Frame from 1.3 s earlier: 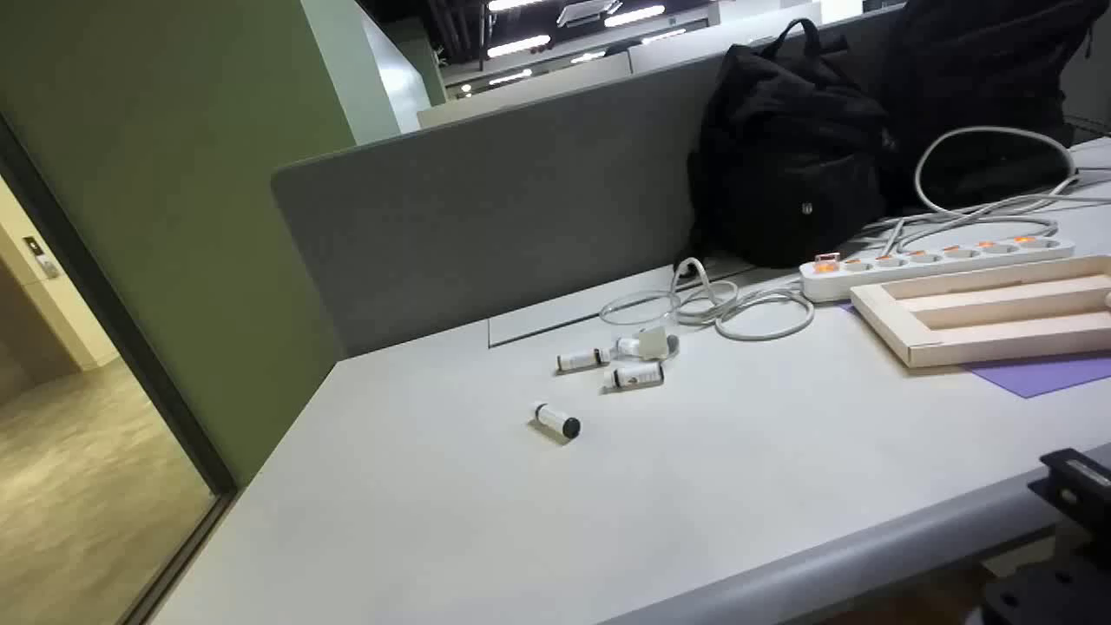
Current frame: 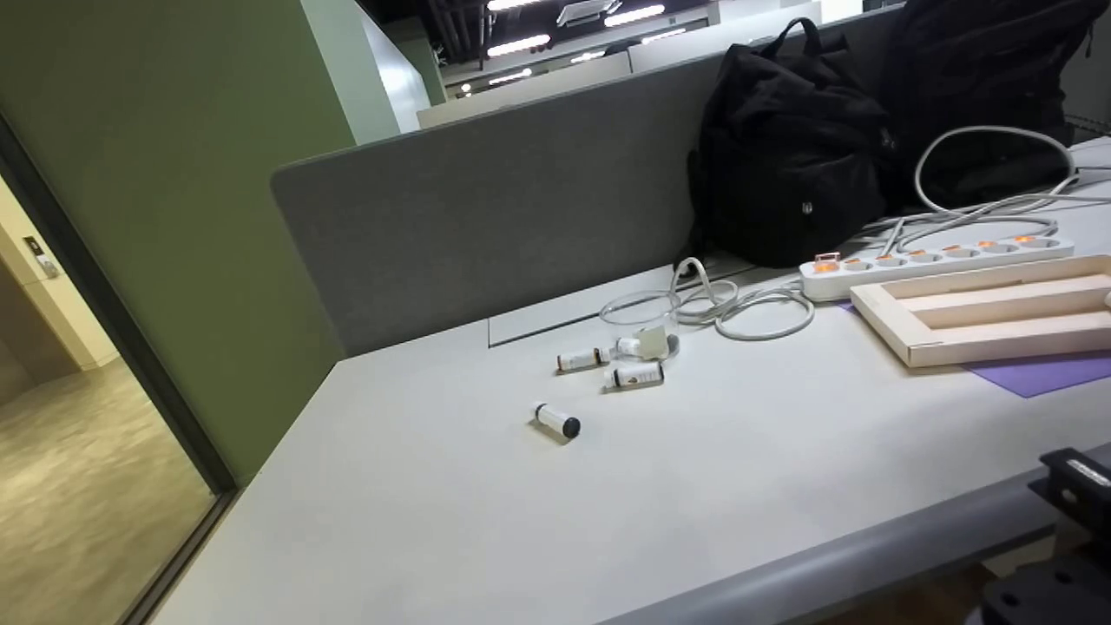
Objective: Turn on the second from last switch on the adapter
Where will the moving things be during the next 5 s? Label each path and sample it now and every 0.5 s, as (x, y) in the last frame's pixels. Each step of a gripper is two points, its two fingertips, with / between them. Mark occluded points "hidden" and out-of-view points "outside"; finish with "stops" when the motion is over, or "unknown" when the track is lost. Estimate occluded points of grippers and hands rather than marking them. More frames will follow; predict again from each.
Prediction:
black robot gripper: outside outside outside (930, 73)/(1010, 59) (900, 153)/(945, 144) (871, 228)/(885, 225) (871, 238)/(883, 235) (871, 248)/(881, 245) (873, 255)/(881, 253) stops

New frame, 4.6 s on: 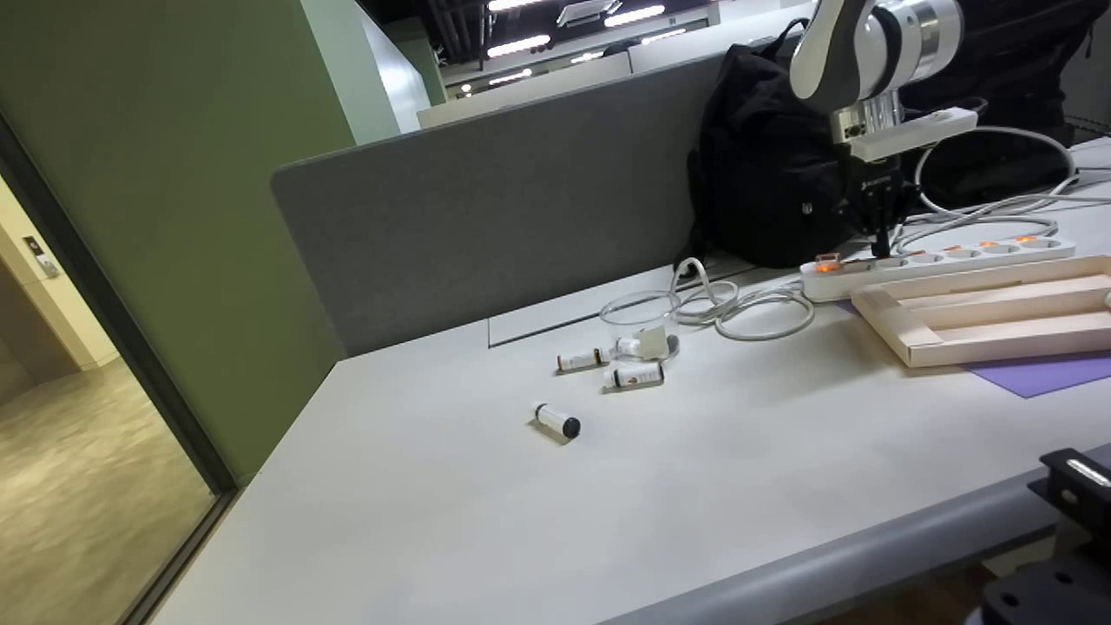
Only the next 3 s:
white power strip with orange switches: (937, 269) (938, 269) (939, 269) (953, 268) (962, 267) stops
black robot gripper: (877, 259)/(885, 257) (877, 259)/(885, 257) (878, 259)/(887, 257) (908, 256)/(916, 256) (923, 235)/(941, 234) (917, 183)/(957, 180) (913, 153)/(967, 148)

